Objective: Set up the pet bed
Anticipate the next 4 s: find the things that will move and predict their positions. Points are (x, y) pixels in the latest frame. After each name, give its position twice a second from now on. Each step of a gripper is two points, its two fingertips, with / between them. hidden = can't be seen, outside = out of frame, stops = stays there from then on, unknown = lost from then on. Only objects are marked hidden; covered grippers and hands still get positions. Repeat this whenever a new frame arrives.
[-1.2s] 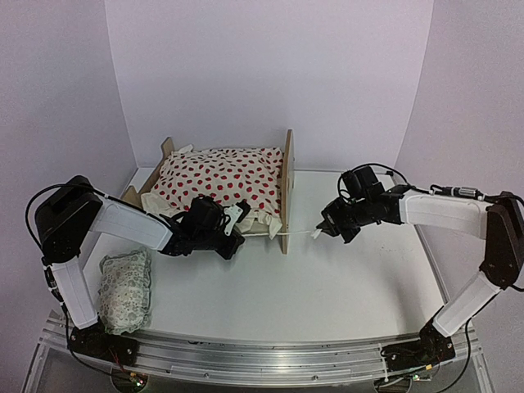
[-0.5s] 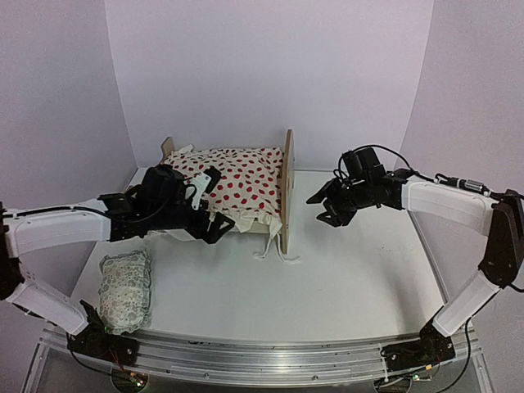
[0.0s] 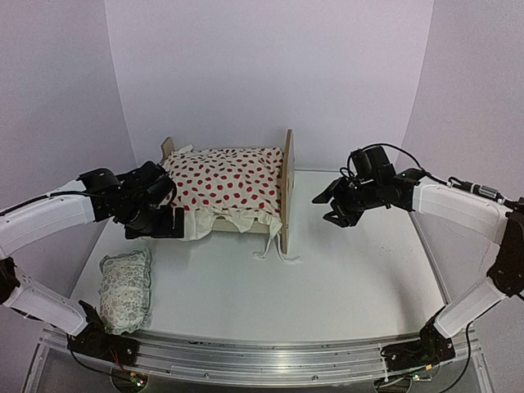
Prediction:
green floral pillow: (125, 291) (126, 292) (132, 292) (144, 238) (164, 158) (226, 145) (246, 160) (248, 166) (250, 170)
robot's left gripper: (146, 230)/(182, 229) (118, 284)/(152, 278) (137, 298)/(146, 297) (140, 240)/(141, 240) (163, 154)/(164, 154) (231, 149)/(232, 149) (253, 162)/(261, 159) (257, 161)/(281, 146) (195, 134)/(225, 120)
robot's right gripper: (314, 201)/(325, 216) (316, 208)/(327, 224) (321, 210)/(331, 226) (323, 208)/(333, 224) (319, 198)/(331, 214) (329, 198)/(341, 214) (336, 203)/(348, 219) (336, 194)/(354, 215) (343, 176)/(368, 197)

